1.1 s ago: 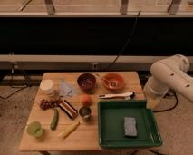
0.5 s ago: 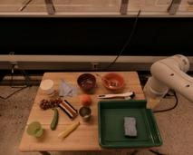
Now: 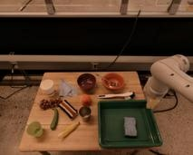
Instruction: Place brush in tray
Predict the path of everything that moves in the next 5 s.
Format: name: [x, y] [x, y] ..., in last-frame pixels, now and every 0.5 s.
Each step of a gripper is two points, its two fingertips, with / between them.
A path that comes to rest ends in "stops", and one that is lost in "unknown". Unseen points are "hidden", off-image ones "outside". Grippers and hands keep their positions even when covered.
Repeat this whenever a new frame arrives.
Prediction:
white dish brush: [118, 96] [118, 96] [118, 96] [118, 96] [118, 96] [118, 96] [118, 96] [118, 96] [117, 96] [116, 95] [116, 89]
robot's right gripper: [148, 110]/[143, 92] [148, 110]/[143, 92] [144, 107]/[139, 90] [134, 96]/[128, 82] [130, 96]/[125, 83] [130, 98]/[126, 85] [130, 101]/[126, 88] [130, 103]/[125, 91] [130, 102]/[126, 94] [128, 98]/[127, 97] [128, 91]/[127, 90]

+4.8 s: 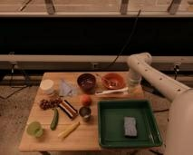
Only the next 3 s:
white dish brush: [115, 91] [117, 87] [122, 97] [126, 106] [126, 110] [124, 111] [122, 112]
robot's right gripper: [127, 94]/[127, 93] [129, 89]/[128, 88] [134, 97]/[133, 96] [141, 109]/[140, 106] [143, 119]/[136, 106] [142, 123]/[133, 105] [141, 120]/[132, 102]

